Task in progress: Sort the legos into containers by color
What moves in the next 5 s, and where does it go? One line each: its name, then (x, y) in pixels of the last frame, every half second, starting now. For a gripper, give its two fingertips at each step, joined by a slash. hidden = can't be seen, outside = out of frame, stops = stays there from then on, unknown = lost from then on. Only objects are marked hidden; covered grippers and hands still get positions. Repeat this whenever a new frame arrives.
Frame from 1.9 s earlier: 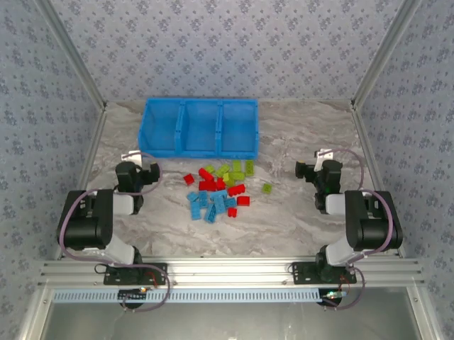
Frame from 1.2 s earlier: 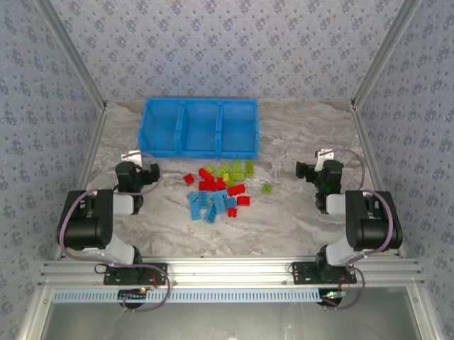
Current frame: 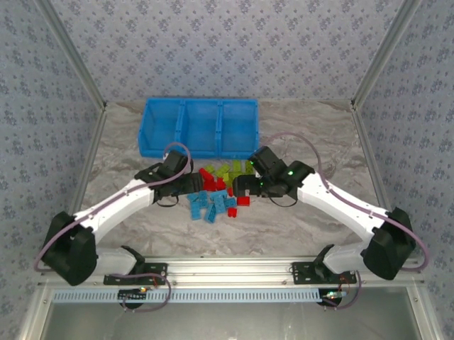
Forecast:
long green brick: (228, 180) (228, 180) (228, 180) (228, 180) (228, 180) (228, 180) (228, 180) (228, 180) hidden (236, 132) (235, 135)
robot's left gripper: (178, 186)/(197, 182) (178, 183)/(193, 178) (184, 182)/(190, 180) (163, 150)/(168, 148) (155, 135)/(164, 130) (153, 128)/(166, 122) (166, 162)/(187, 176) (174, 175)/(190, 197) (172, 172)/(189, 195) (173, 172)/(190, 195) (172, 172)/(191, 190)
robot's right gripper: (238, 189)/(264, 189) (235, 191)/(261, 190) (236, 190)/(263, 188) (236, 188)/(263, 186) (236, 187)/(264, 186) (241, 184)/(268, 185) (217, 172)/(236, 173) (228, 175)/(233, 176) (235, 141)/(240, 141) (235, 127)/(242, 127) (234, 121)/(246, 121)

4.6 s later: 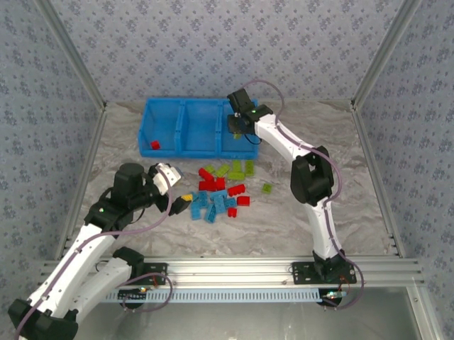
long green brick: (236, 132) (235, 136) (234, 139) stops
long blue brick: (219, 204) (219, 204) (220, 205) (220, 205) hidden hidden hidden (198, 132) stops
long blue brick: (210, 213) (210, 213) (210, 213) (209, 214) (206, 219) (202, 224) stops
robot's left gripper: (173, 172)/(190, 195) (169, 169)/(190, 182) (196, 198)/(215, 194) (211, 202)/(227, 198) (215, 202)/(221, 201) (191, 148)/(197, 146) (192, 124)/(199, 121) (188, 126)/(200, 123) (190, 171)/(205, 188) (194, 190)/(202, 218) (179, 177)/(194, 203)
robot's right gripper: (234, 126)/(241, 126) (235, 124)/(249, 123) (262, 176)/(284, 174) (266, 177)/(291, 177) (267, 176)/(292, 177) (261, 175)/(285, 175) (257, 177)/(282, 177) (267, 178)/(293, 182) (263, 184)/(282, 190) (265, 186)/(272, 188) (237, 139)/(245, 139)

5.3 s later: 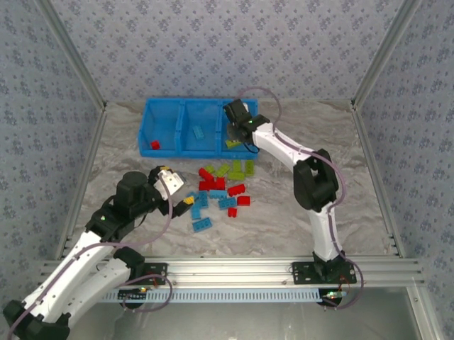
robot's left gripper: (174, 173)/(191, 196) (171, 173)/(191, 192) (164, 182)/(185, 176) (182, 209)/(202, 203) (184, 181)/(201, 176) (196, 176)/(211, 171) (199, 179)/(205, 177) (188, 165)/(193, 163) (157, 123)/(161, 121) (152, 122)/(160, 118) (162, 155)/(174, 160)
robot's right gripper: (235, 132)/(242, 131) (232, 117)/(246, 116) (231, 157)/(253, 148) (237, 178)/(260, 171) (237, 177)/(261, 171) (239, 178)/(263, 172) (240, 178)/(264, 172) (239, 178)/(264, 173) (239, 178)/(264, 173) (242, 178)/(266, 175) (217, 175)/(238, 171)

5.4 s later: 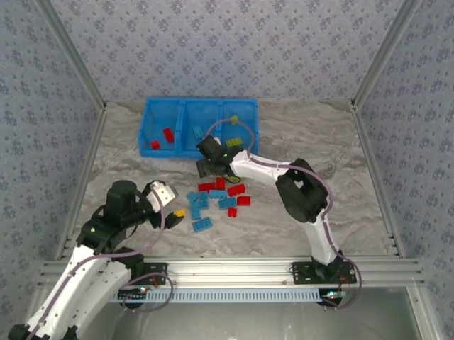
robot's left gripper: (170, 189)/(184, 209) (177, 191)/(188, 216) (179, 190)/(190, 216) (179, 189)/(190, 215) (178, 187)/(191, 213) (164, 175)/(187, 185) (181, 216)/(203, 211) (187, 216)/(201, 214) (188, 210)/(194, 209) (183, 143)/(189, 141) (192, 125)/(202, 122)
robot's right gripper: (205, 168)/(223, 164) (205, 167)/(217, 164) (209, 168)/(215, 166) (238, 125)/(245, 125) (231, 124)/(243, 123) (240, 130)/(258, 128) (237, 181)/(262, 175) (238, 180)/(264, 176) (232, 187)/(257, 182) (242, 178)/(267, 174) (250, 179)/(277, 177)

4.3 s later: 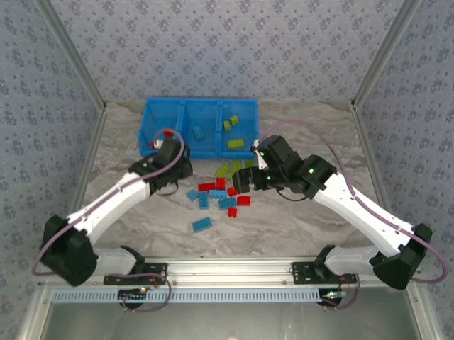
red brick: (220, 183) (220, 183) (220, 183) (220, 183) (220, 183) (219, 177) (195, 147) (164, 123) (168, 130) stops
robot's left gripper: (180, 168)/(186, 166) (192, 129)/(199, 127) (188, 129)/(200, 126) (214, 169)/(225, 168) (216, 178)/(226, 177) (218, 179)/(225, 179) (177, 129)/(184, 127) (157, 120)/(166, 117) (158, 119)/(170, 116) (188, 180)/(198, 198) (190, 184)/(198, 212)
robot's right gripper: (237, 181)/(262, 177) (248, 179)/(274, 176) (252, 180)/(279, 178) (253, 180)/(279, 181) (256, 182)/(282, 183) (256, 183)/(282, 184) (246, 182)/(271, 181) (253, 181)/(278, 182) (260, 175)/(285, 181) (246, 165)/(264, 170) (245, 169)/(254, 170)

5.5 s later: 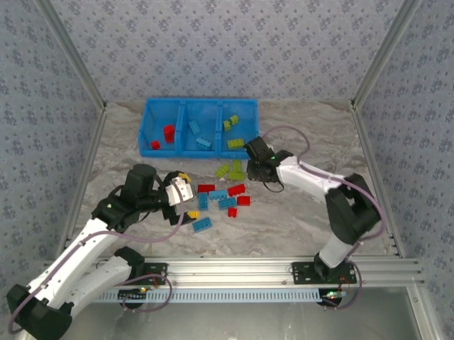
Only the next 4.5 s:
long blue brick: (203, 201) (203, 201) (203, 201) (203, 201) (203, 201) (206, 204) (210, 208) (213, 211) stops
robot's left gripper: (190, 183)/(198, 211) (188, 180)/(197, 208) (182, 175)/(195, 201) (166, 173)/(188, 173) (178, 192)/(194, 202) (186, 191)/(197, 201) (190, 193)/(195, 198) (195, 137)/(202, 139) (191, 122)/(204, 125) (188, 153)/(203, 160)
robot's right gripper: (254, 173)/(260, 174) (239, 125)/(246, 126) (237, 120)/(248, 120) (229, 156)/(247, 149) (230, 185)/(248, 175) (233, 185)/(251, 175) (234, 184)/(253, 175) (231, 182)/(250, 172) (241, 183)/(262, 175) (242, 189)/(264, 184)

